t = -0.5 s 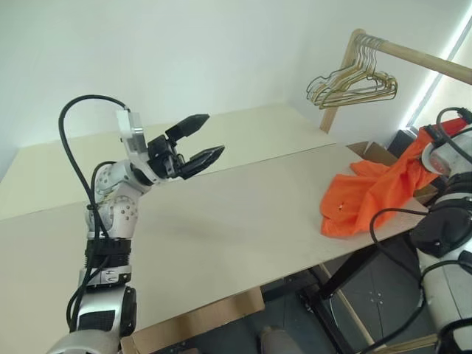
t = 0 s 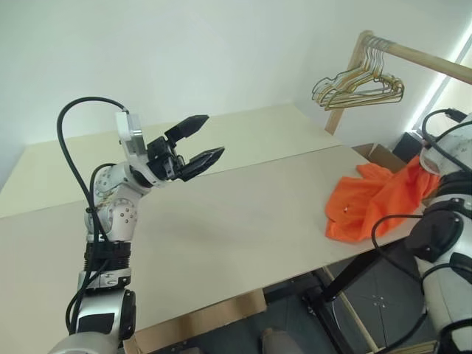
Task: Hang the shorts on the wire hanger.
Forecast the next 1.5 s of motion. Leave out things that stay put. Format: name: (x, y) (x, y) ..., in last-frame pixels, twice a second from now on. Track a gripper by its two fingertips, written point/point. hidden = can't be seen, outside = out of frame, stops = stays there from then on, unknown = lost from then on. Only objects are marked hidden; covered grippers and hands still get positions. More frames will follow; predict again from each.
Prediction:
orange shorts: (391, 194) (395, 192) (397, 190) (402, 190)
left gripper: (209, 117)/(225, 148) (203, 118)/(220, 150) (196, 121)/(214, 152) (184, 129)/(201, 159)

